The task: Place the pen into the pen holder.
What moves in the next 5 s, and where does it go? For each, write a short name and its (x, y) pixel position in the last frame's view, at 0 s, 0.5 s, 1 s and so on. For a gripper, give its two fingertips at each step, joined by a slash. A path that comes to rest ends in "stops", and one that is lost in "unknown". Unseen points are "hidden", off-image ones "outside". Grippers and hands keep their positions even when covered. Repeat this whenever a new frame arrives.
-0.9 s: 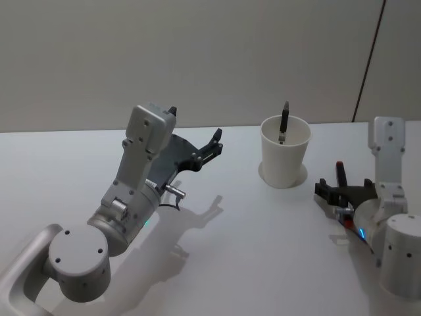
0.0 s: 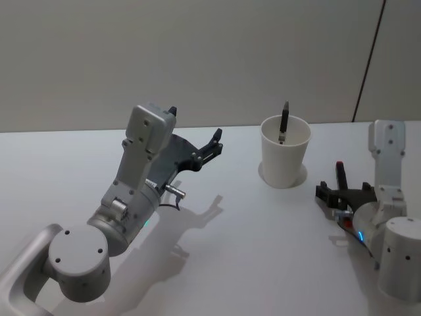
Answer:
black marker with red ends: (344, 195) (344, 195) (344, 194) (344, 189) (343, 169) (349, 133) (350, 100) (332, 82) (307, 86) (295, 86) (285, 87)
robot's right gripper: (323, 183)/(362, 183) (332, 183)/(353, 183) (339, 184)/(347, 184) (338, 180)/(346, 180) (338, 157)/(347, 157) (344, 127)/(353, 126) (347, 93)/(357, 91) (323, 82)/(332, 79) (300, 85)/(308, 82) (288, 83)/(296, 79) (278, 84)/(286, 81)

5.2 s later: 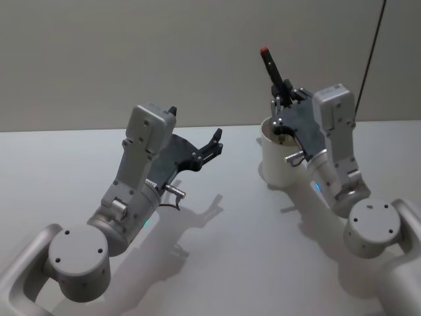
black marker with red ends: (281, 88) (275, 98) (273, 131) stops
robot's right gripper: (274, 86)/(282, 82) (268, 87)/(276, 83) (258, 89)/(281, 79) (250, 93)/(291, 75) (276, 88)/(320, 74) (292, 93)/(337, 81) (313, 116)/(358, 103) (323, 142)/(368, 128) (323, 146)/(368, 132) stops

